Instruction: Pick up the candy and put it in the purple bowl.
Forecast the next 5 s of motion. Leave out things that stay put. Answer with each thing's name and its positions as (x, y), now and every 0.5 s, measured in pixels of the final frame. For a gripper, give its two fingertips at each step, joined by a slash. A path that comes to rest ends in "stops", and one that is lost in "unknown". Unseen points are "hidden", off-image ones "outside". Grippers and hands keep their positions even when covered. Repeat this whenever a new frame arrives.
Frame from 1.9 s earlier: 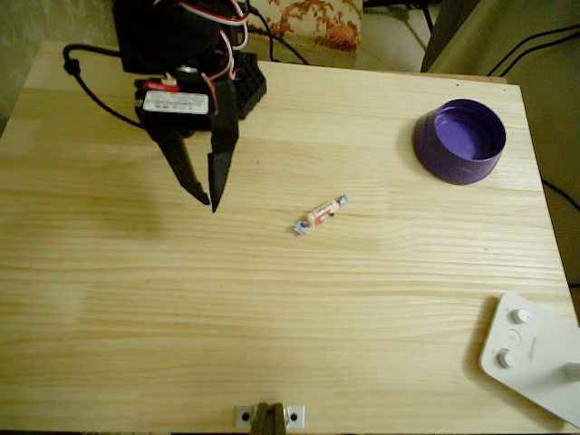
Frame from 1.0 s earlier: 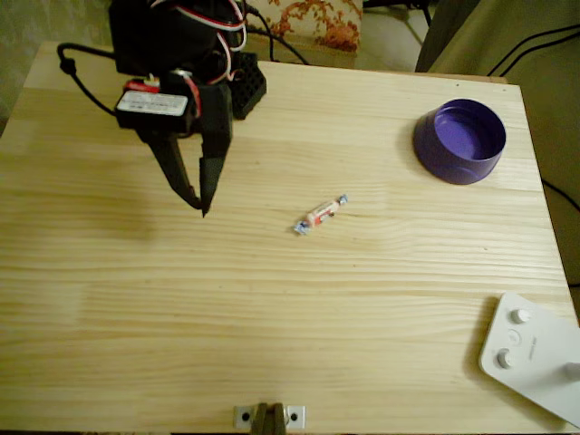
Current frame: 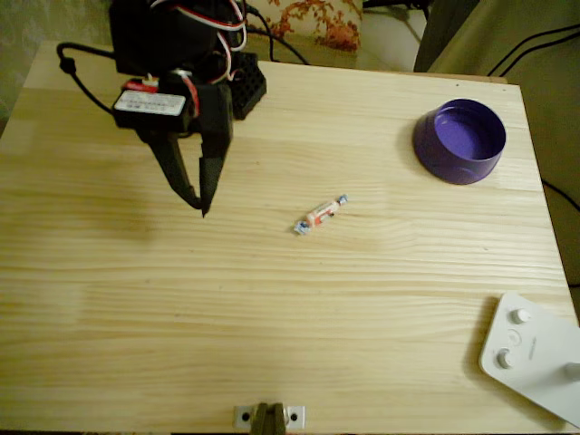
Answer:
gripper: (205, 216)/(205, 216) (207, 216)/(207, 216) (210, 215)/(210, 215) (196, 215)/(196, 215) (200, 192)/(200, 192) (252, 178)/(252, 178) (304, 169)/(304, 169) (333, 176)/(340, 199) (327, 169)/(340, 215) (319, 181)/(332, 226) (314, 187)/(327, 231)

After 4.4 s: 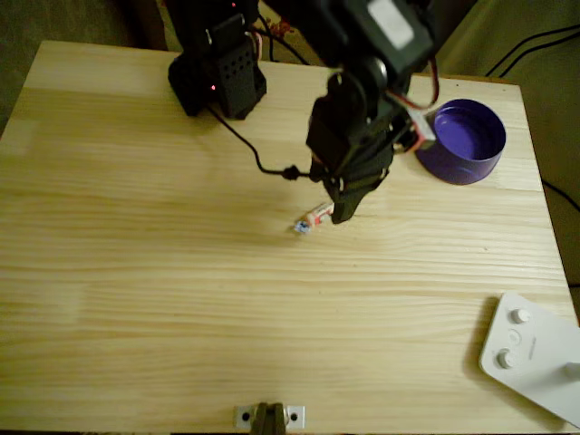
wrapped candy: (321, 215) (321, 215) (321, 215) (321, 214) (322, 212) (330, 202) (373, 134) (434, 65) (451, 82) (468, 100) (471, 116)
gripper: (322, 177)/(335, 222) (312, 185)/(324, 229) (317, 190)/(330, 232) (320, 194)/(326, 215) (329, 204)/(332, 215) (332, 200)/(334, 211) (379, 150)/(378, 161) (476, 9)/(480, 18) (516, 18)/(523, 27) (489, 87)/(493, 96) (481, 108)/(485, 116)

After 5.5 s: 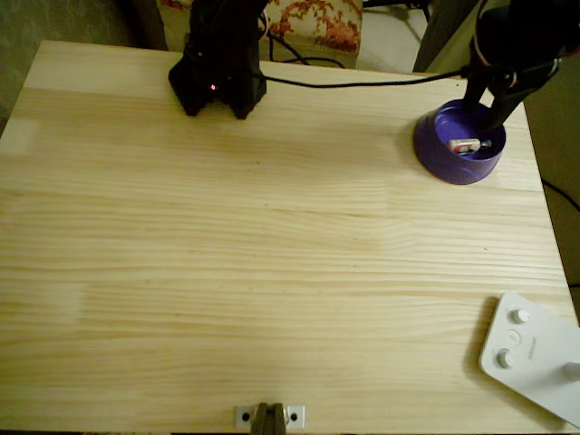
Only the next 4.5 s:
gripper: (471, 111)/(481, 130) (475, 106)/(480, 115) (483, 61)/(483, 61) (381, 144)/(381, 144) (222, 202)/(222, 202) (210, 208)/(210, 208) (206, 211)/(206, 211) stops

